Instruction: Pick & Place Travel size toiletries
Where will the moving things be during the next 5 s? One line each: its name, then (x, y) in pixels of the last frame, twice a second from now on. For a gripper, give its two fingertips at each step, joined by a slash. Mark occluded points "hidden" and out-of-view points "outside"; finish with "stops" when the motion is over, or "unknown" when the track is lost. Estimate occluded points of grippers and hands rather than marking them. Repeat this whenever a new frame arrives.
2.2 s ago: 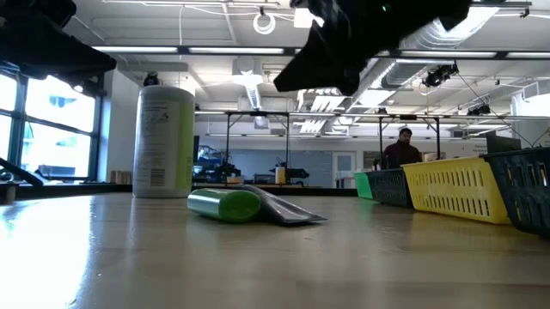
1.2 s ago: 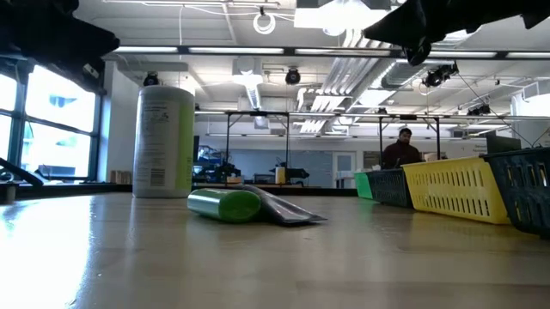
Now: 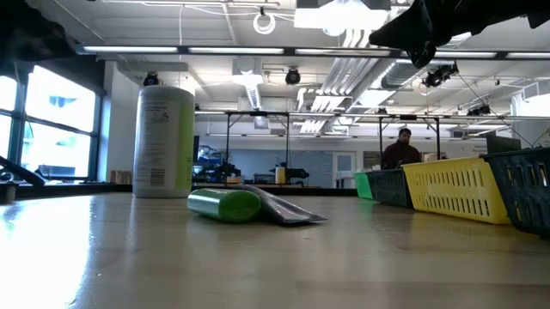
robot's left gripper: (2, 90)/outside outside outside outside outside outside outside outside outside outside outside

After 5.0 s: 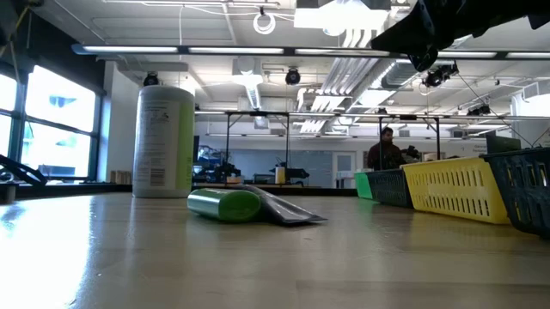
small green bottle: hidden (33, 34) (145, 41) (199, 10) (236, 12) (247, 17) (248, 21) (247, 21) (247, 21) (247, 21) (274, 32)
robot's left gripper: outside (49, 55)/(27, 25) (151, 56)/(149, 41) outside (255, 24)/(253, 5) (260, 25)/(258, 5) (259, 27)/(257, 8) (259, 28)/(257, 9) stops
robot's right gripper: (371, 45)/(371, 45) (371, 45)/(371, 45) (360, 39)/(360, 39) (321, 5)/(320, 5) (309, 8)/(309, 10) outside/(297, 11) outside/(249, 13) outside/(238, 6) outside/(237, 1) stops

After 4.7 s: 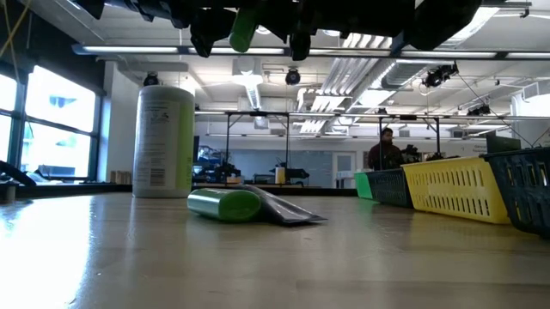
small green bottle: (247, 21) (292, 40) (338, 58) (380, 96) (418, 144) hidden hidden hidden hidden hidden hidden
robot's left gripper: (259, 29)/(257, 10) (257, 32)/(254, 7) (236, 19)/outside (232, 31)/(230, 11) (232, 36)/(229, 16) (232, 36)/(229, 16) (231, 36)/(229, 17) outside (157, 1)/outside (111, 0)/outside (107, 24)/(106, 24)
robot's right gripper: outside outside/(237, 9) (294, 38)/(300, 47) (368, 89)/(378, 91) (395, 143)/(407, 145) (386, 139)/(404, 139) (324, 58)/(326, 73) (317, 36)/(318, 47) outside/(291, 3) (255, 52)/(256, 54) (263, 120)/(263, 120)

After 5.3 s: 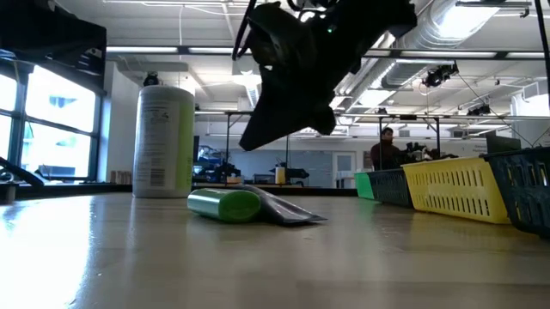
dark gray squeeze tube: (274, 206) (274, 206) (274, 206) (294, 204) (308, 205) (310, 205) (308, 164) (341, 111) (371, 104) (388, 139) (391, 157)
small green bottle: (223, 205) (223, 205) (223, 205) (212, 205) stops
robot's right gripper: (244, 144)/(244, 144) (246, 160)/(261, 171) (253, 167)/(271, 172) (253, 208)/(271, 205) (271, 214)/(284, 210) (273, 214)/(282, 212) (270, 166)/(279, 167) (310, 86)/(318, 89) (358, 119)/(366, 118) (369, 138)/(378, 136) (378, 166)/(387, 164)

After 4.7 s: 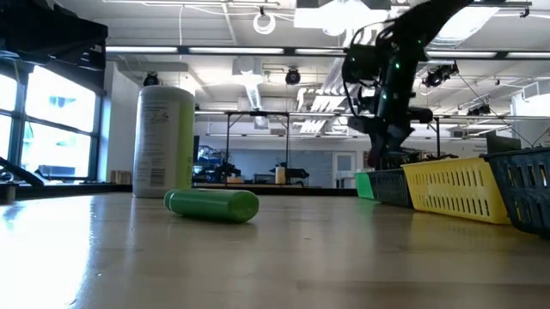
robot's right gripper: (377, 157)/(386, 155) (372, 164)/(380, 162) (361, 157)/(378, 154) (336, 97)/(345, 102) (314, 35)/(317, 43) outside (271, 46)/(271, 46) (230, 98)/(230, 98) (224, 158)/(225, 159) (201, 144)/(226, 158) (193, 202)/(224, 205)

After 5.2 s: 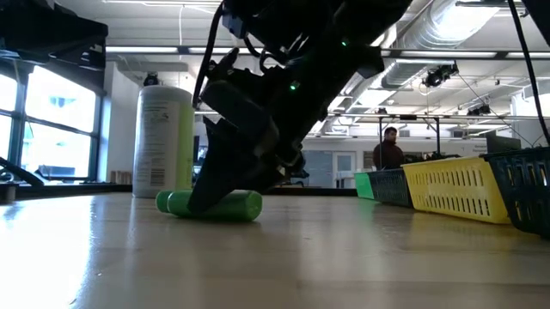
small green bottle: (210, 204) (214, 203) (217, 202) (267, 118) (344, 84) (399, 114) (413, 150) (407, 160) (403, 168) stops
robot's right gripper: (196, 208)/(225, 208) (205, 211)/(225, 209) (209, 208)/(221, 207) (261, 128)/(271, 131) (358, 72)/(367, 74) (398, 124)/(410, 119) (401, 156)/(418, 150) (387, 145)/(403, 139) (372, 134)/(372, 134) (335, 95)/(335, 95) (375, 57)/(375, 57)

